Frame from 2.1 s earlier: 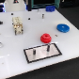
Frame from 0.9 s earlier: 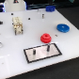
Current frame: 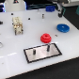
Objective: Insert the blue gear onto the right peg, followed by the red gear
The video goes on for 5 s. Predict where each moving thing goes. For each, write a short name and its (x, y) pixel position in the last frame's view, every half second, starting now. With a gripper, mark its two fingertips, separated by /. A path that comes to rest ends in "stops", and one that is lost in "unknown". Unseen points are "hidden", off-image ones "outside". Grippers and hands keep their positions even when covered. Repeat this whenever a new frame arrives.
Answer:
blue gear: (63, 28) (63, 28) (63, 28) (63, 28) (63, 28) (64, 28) (66, 27) (64, 28) (61, 29) (59, 30) (55, 37)
gripper: (63, 14)/outside (62, 23)/(77, 20) (59, 29)/(75, 27) (59, 30)/(74, 28) (57, 28)/(72, 25) (57, 28)/(71, 26) (61, 26)/(71, 24) (61, 22)/(73, 21) (56, 24)/(69, 22) (50, 30)/(65, 28) (44, 39)/(61, 37)

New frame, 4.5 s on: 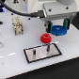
blue gear: (59, 30) (55, 37) (50, 43) (49, 45) (51, 44) (50, 44) (50, 44) (49, 44) (50, 43) (50, 43) (50, 45)
gripper: (50, 30)/(65, 28) (44, 39)/(61, 37) (40, 44)/(55, 42) (40, 45)/(56, 42) (41, 44)/(56, 42) (41, 45)/(56, 42) (40, 43)/(56, 41) (40, 45)/(55, 42) (40, 43)/(56, 41) (40, 43)/(56, 41) (40, 45)/(56, 42)

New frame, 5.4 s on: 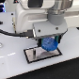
blue gear: (50, 44) (49, 44) (50, 43) (50, 44) (50, 45) (50, 45) (49, 44) (49, 43) (49, 45) (50, 45) (50, 43)
gripper: (40, 44)/(56, 42) (40, 44)/(55, 42) (41, 42)/(57, 39) (41, 45)/(56, 42) (41, 45)/(56, 43) (41, 45)/(56, 43) (40, 44)/(55, 42) (39, 42)/(54, 40) (40, 44)/(56, 42) (40, 46)/(56, 44) (40, 43)/(56, 40)

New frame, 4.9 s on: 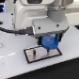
blue gear: (50, 42) (50, 45) (50, 45) (49, 46) (49, 48) (49, 50) stops
gripper: (40, 43)/(56, 40) (40, 45)/(56, 43) (41, 45)/(56, 42) (40, 45)/(55, 43) (40, 48)/(55, 46) (41, 48)/(57, 45) (40, 43)/(62, 39) (40, 37)/(60, 33) (38, 37)/(57, 34) (37, 40)/(56, 37) (37, 40)/(55, 37)

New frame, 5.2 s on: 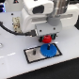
red gear: (47, 39) (49, 37) (53, 32) (56, 33) (55, 37) (53, 42) (52, 44) (51, 44) (50, 45) (50, 47) (49, 48)
gripper: (40, 40)/(53, 38) (44, 37)/(53, 36) (47, 33)/(57, 31) (49, 34)/(60, 32) (49, 41)/(61, 39) (46, 45)/(56, 43) (45, 46)/(56, 44) (44, 45)/(55, 43) (43, 46)/(53, 45) (43, 47)/(54, 45) (43, 49)/(53, 47)

